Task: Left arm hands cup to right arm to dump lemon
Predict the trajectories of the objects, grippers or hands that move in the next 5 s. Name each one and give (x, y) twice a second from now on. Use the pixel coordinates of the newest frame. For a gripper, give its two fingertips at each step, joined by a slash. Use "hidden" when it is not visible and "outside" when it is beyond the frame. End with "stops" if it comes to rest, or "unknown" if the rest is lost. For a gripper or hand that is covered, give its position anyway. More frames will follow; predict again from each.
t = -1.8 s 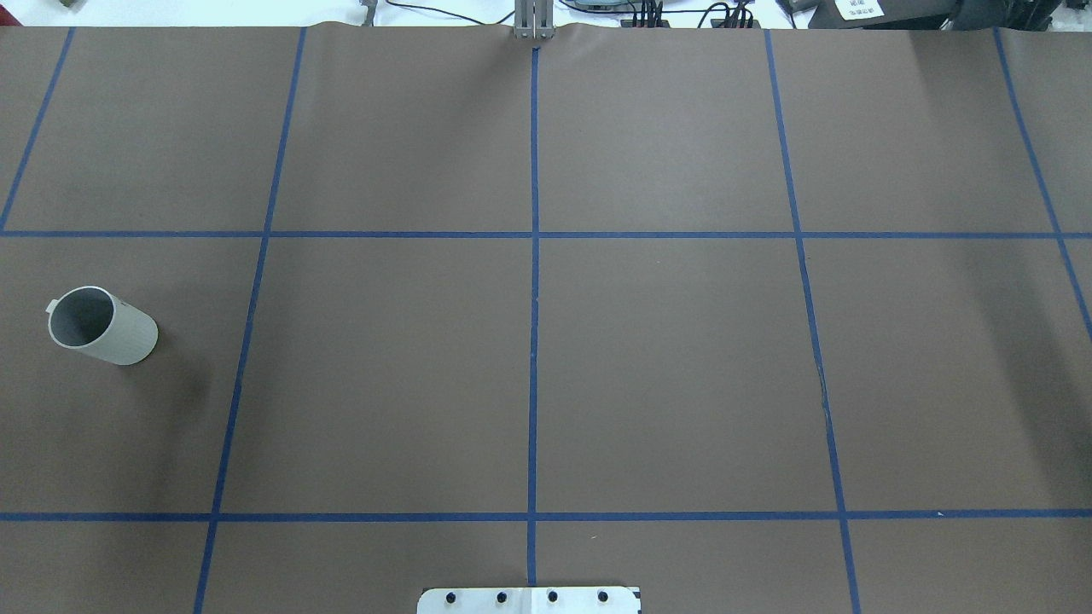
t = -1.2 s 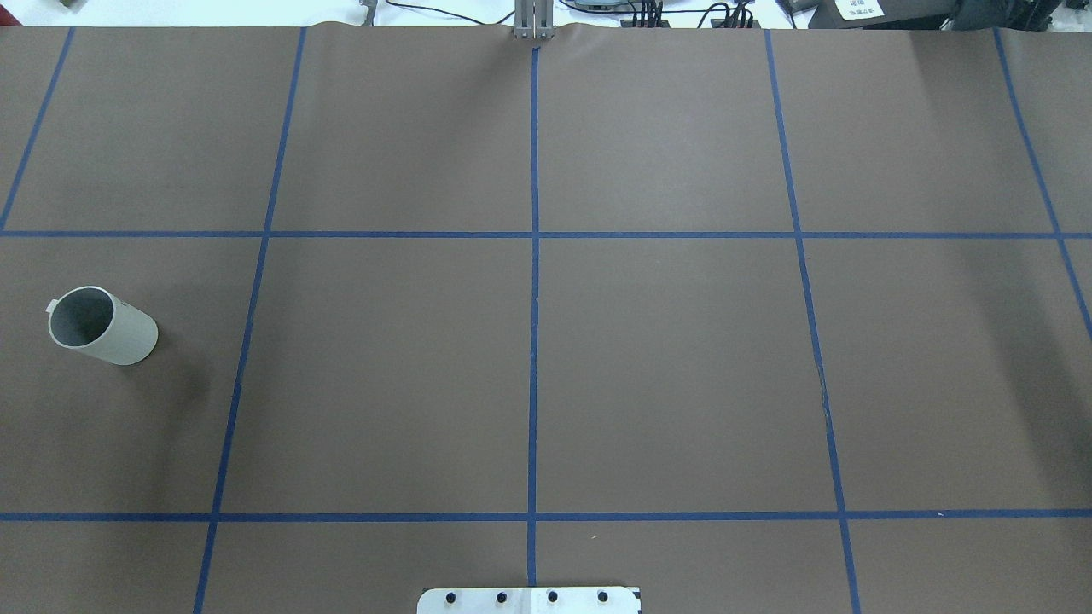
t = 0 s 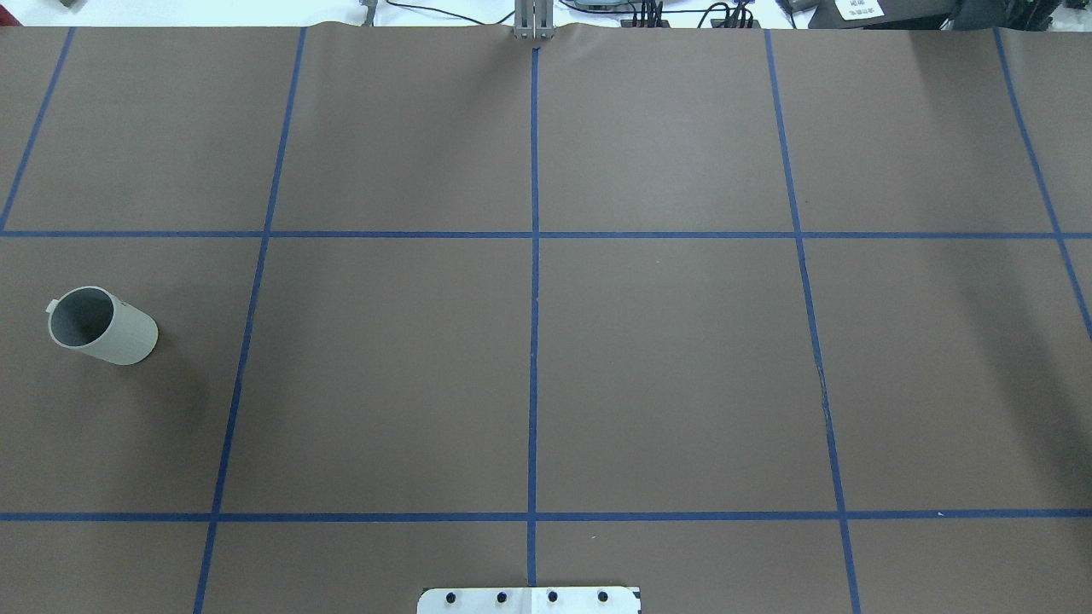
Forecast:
white mug: (102, 326) (102, 326) (102, 326) (102, 326) (102, 326) (102, 326) (102, 326) (105, 323) (108, 321) (112, 316) (115, 288)
robot's left gripper: outside outside outside/(29, 264) outside/(71, 298) (7, 343)/(80, 313) (20, 349)/(85, 322) (32, 348)/(90, 324) (47, 343)/(91, 324) (70, 334)/(75, 332) (79, 336)/(82, 335) (74, 305)/(77, 304)

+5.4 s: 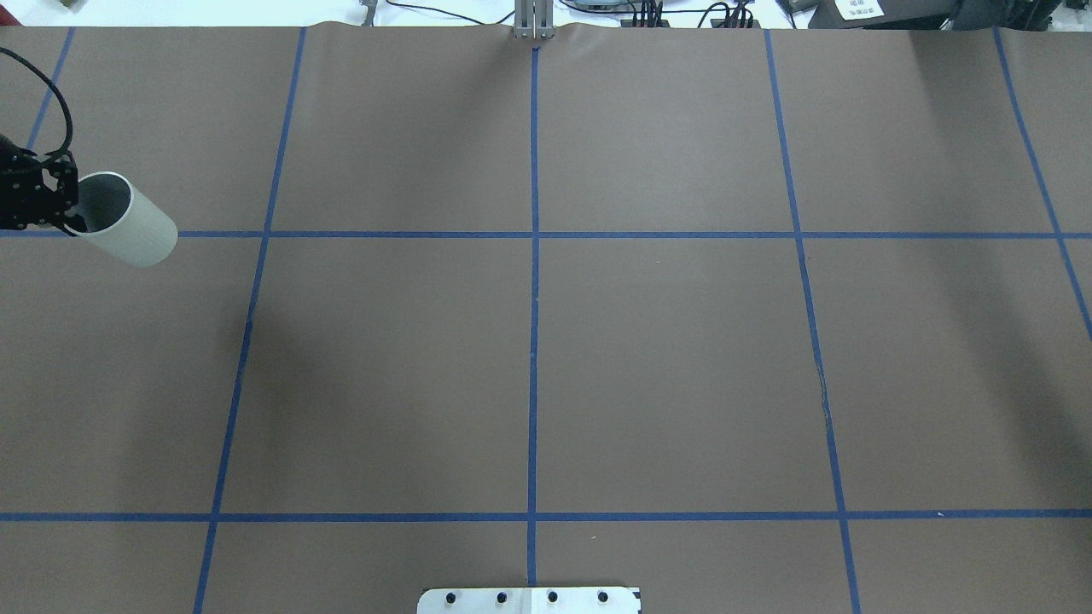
white mug: (123, 218) (178, 129) (241, 77) (289, 68) (356, 79) (424, 70) (462, 64) (511, 109) (528, 141) (543, 164) (556, 178)
yellow-green lemon: hidden hidden hidden hidden (369, 68) (434, 58) (470, 51) (521, 94) (540, 127) (554, 152) (566, 168)
robot's left gripper: (82, 231)/(85, 230) (131, 137)/(134, 135) (194, 82)/(198, 80) (237, 69)/(241, 67) (316, 88)/(319, 86) (393, 70)/(397, 68) (423, 67)/(426, 65) (473, 111)/(476, 109) (492, 142)/(495, 141) (509, 172)/(513, 170) (517, 182)/(521, 180)
robot's right gripper: outside outside (939, 144)/(991, 116) (780, 173)/(827, 138) (686, 178)/(733, 135) (598, 216)/(647, 169) (563, 239)/(612, 192) (545, 240)/(595, 192) (546, 239)/(596, 190) stops

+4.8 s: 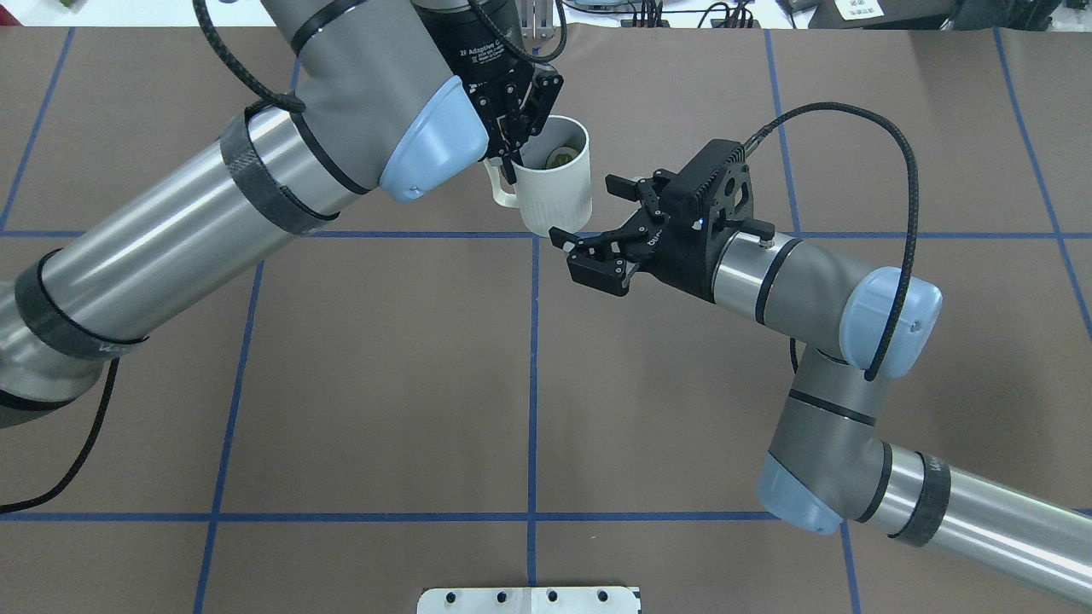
white mug: (551, 176) (560, 180) (569, 184) (575, 185) (577, 185) (578, 184) (581, 185) (584, 187) (617, 169) (729, 143) (884, 122)
yellow-green lemon: (561, 164) (570, 172) (578, 180) (584, 184) (587, 184) (589, 184) (592, 185) (596, 187) (629, 169) (737, 141) (887, 122)
robot's left gripper: (514, 178)/(517, 176) (523, 189)/(527, 188) (534, 203)/(538, 201) (539, 207)/(543, 205) (542, 206)/(546, 204) (544, 206)/(548, 204) (543, 210)/(557, 204) (510, 214)/(590, 178) (500, 198)/(581, 161) (490, 184)/(571, 146) (486, 183)/(566, 145)
robot's right gripper: (547, 232)/(598, 184) (541, 229)/(592, 181) (540, 227)/(591, 180) (540, 228)/(591, 181) (540, 229)/(591, 181) (538, 225)/(586, 181) (539, 224)/(586, 181) (545, 227)/(591, 185) (576, 212)/(622, 172) (686, 180)/(732, 145) (822, 162)/(873, 140)

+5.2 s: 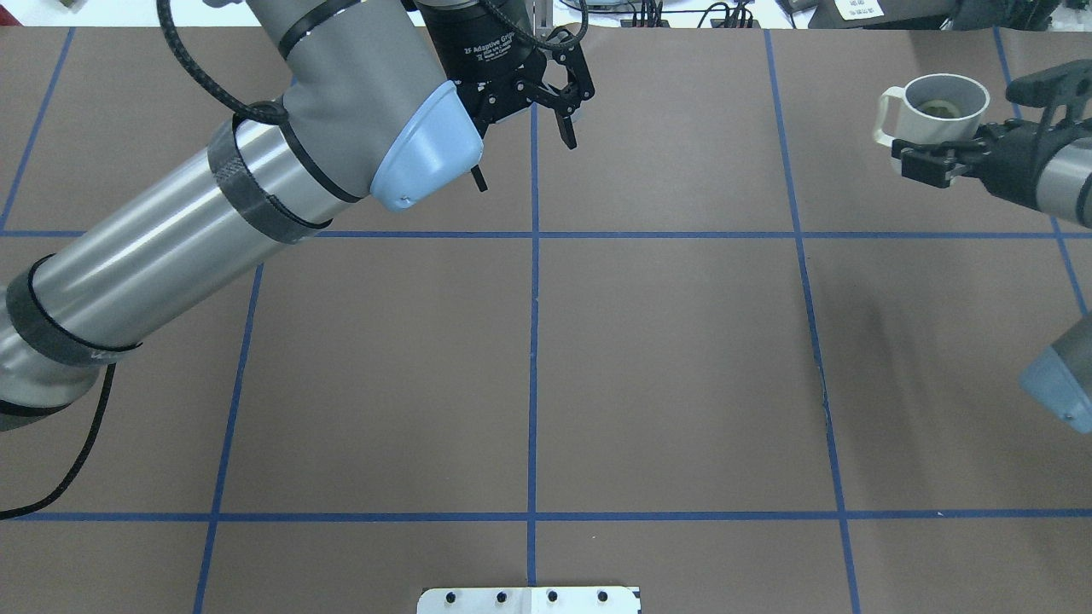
robot's left gripper: (486, 184)/(566, 146) (485, 185)/(566, 146) (468, 198)/(549, 159) (460, 201)/(541, 162) (455, 203)/(536, 163) (453, 203)/(534, 163) (453, 203)/(534, 163) (453, 201)/(534, 162) (451, 191)/(533, 151) (449, 183)/(532, 141) (448, 179)/(530, 138)
robot's right gripper: (875, 151)/(929, 134) (1018, 125)/(1081, 114) outside outside outside outside outside outside outside outside outside

